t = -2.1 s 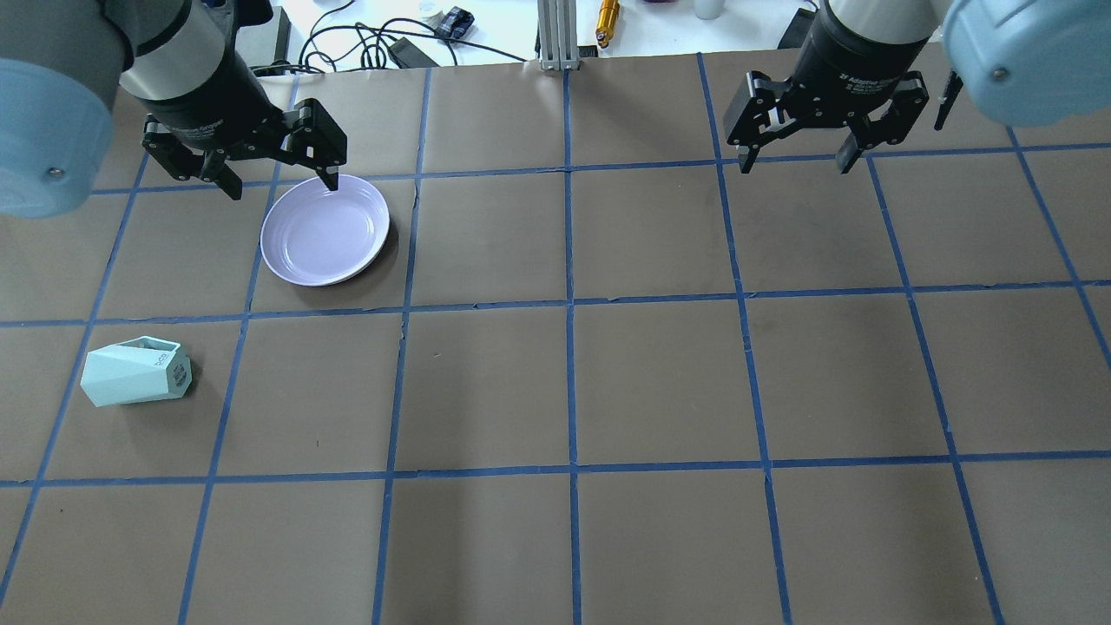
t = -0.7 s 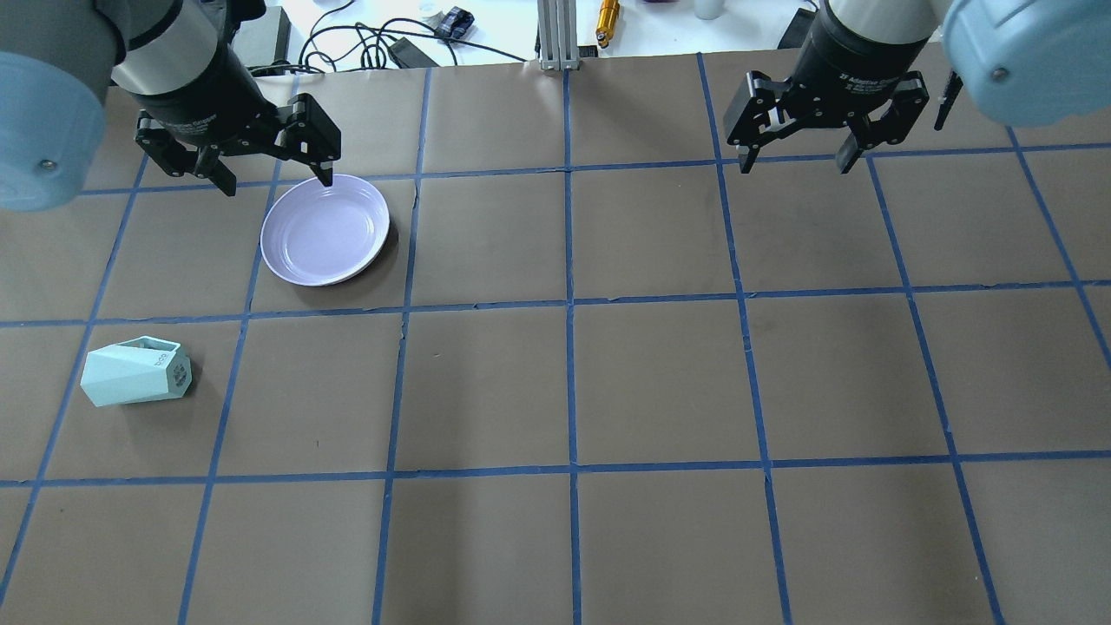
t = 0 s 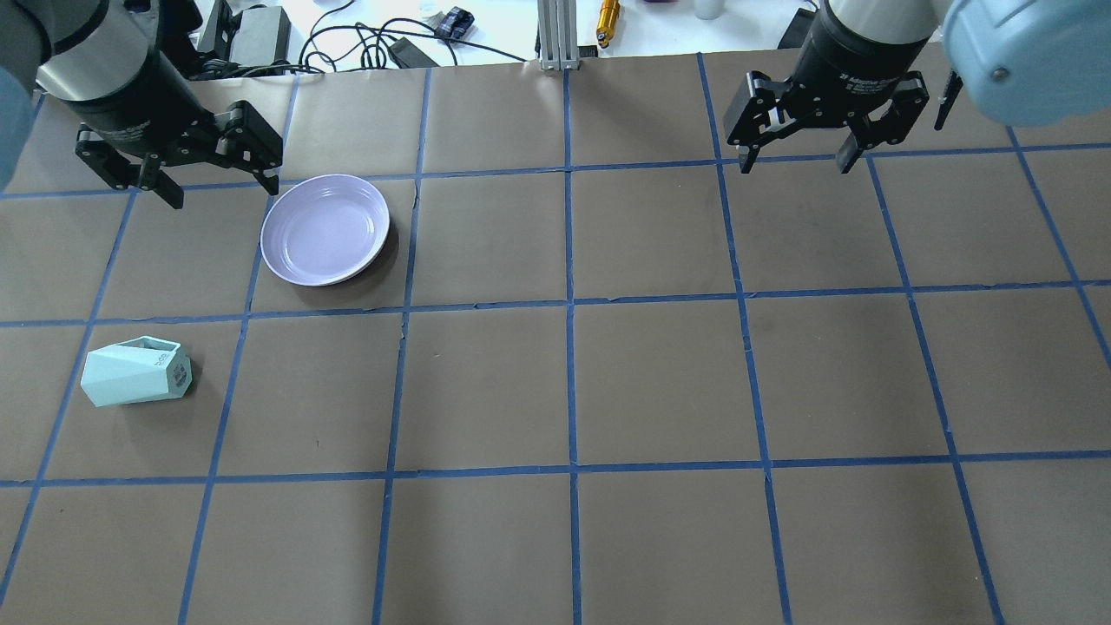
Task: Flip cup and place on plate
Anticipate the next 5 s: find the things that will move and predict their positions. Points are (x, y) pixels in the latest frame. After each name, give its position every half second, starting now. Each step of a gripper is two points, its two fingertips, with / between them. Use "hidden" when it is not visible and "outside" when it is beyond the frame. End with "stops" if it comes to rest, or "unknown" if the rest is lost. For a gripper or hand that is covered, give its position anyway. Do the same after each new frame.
mint green hexagonal cup: (137, 371) (137, 371) (137, 371) (137, 371) (137, 371) (137, 371) (137, 371) (137, 371) (142, 371) (141, 365) (124, 345)
robot's left gripper: (185, 202)/(271, 189) (93, 245)/(174, 229) (65, 317)/(130, 306) (44, 353)/(109, 352) (26, 366)/(82, 360) (50, 380)/(91, 366) (89, 384)/(114, 364) (117, 376)/(135, 356) (135, 366)/(144, 354) (139, 357)/(141, 353) (126, 341)/(128, 339)

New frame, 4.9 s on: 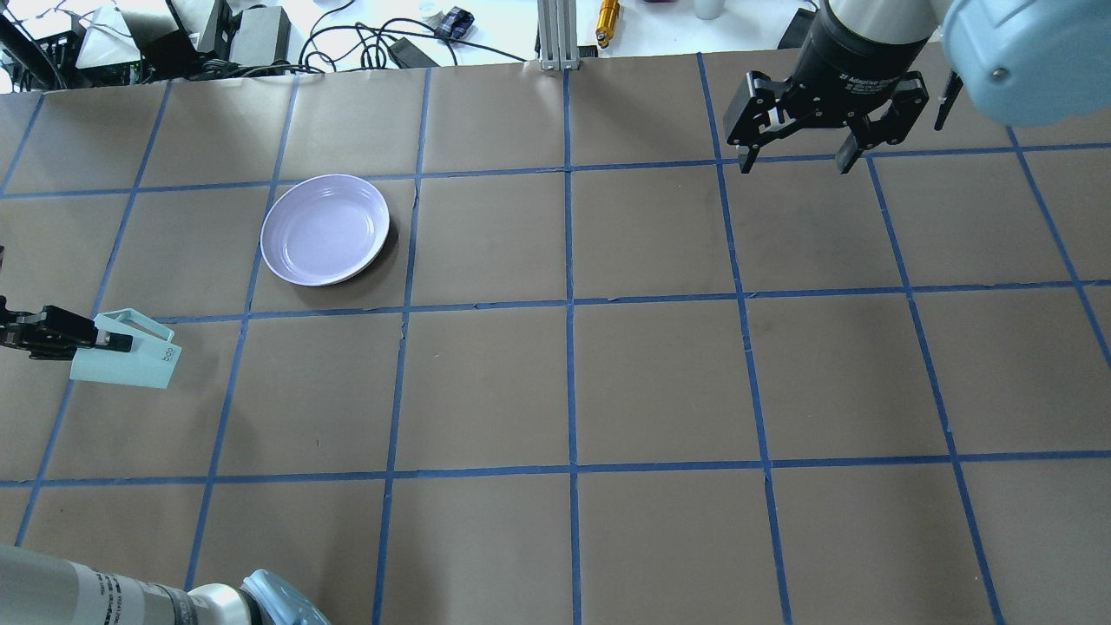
mint green hexagonal cup: (127, 352) (126, 318) (183, 275) (247, 239) (284, 221) (297, 221) (301, 228) stops
robot's left gripper: (130, 346)/(132, 343) (130, 312)/(132, 310) (201, 269)/(206, 268) (279, 231)/(286, 232) (306, 217)/(312, 218) (315, 221)/(321, 222) (321, 227)/(327, 228) (333, 229)/(339, 231) (333, 227)/(339, 230) (329, 230)/(336, 232) (306, 214)/(344, 227)

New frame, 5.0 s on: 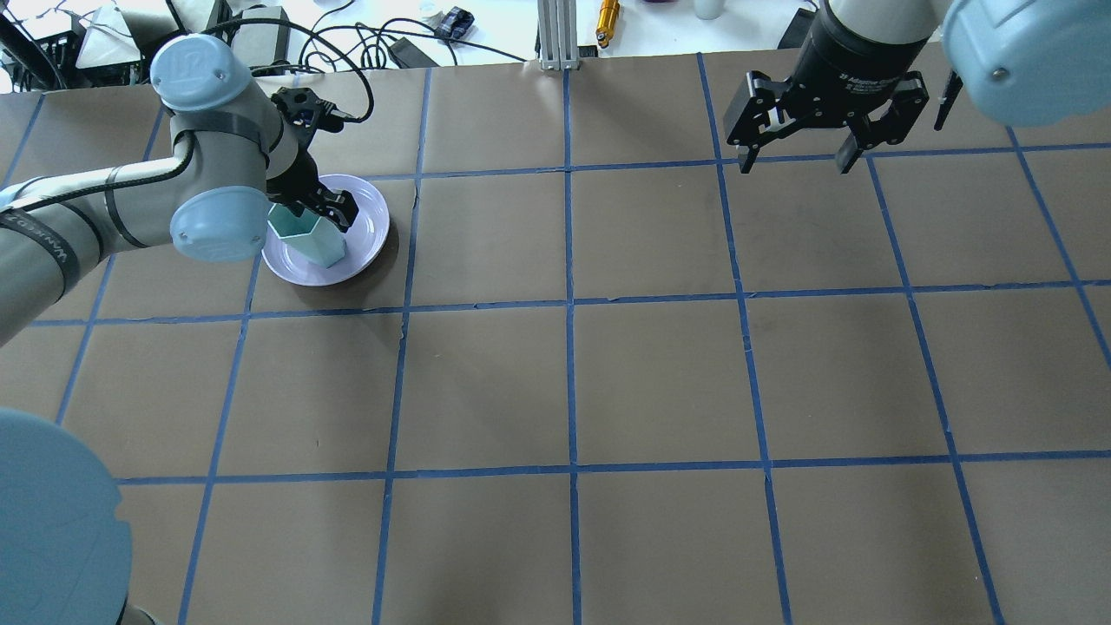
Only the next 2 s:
robot's left gripper: (304, 213)/(344, 226) (251, 195)/(318, 209) (215, 186)/(304, 180) (249, 209)/(342, 206) (242, 195)/(338, 196)

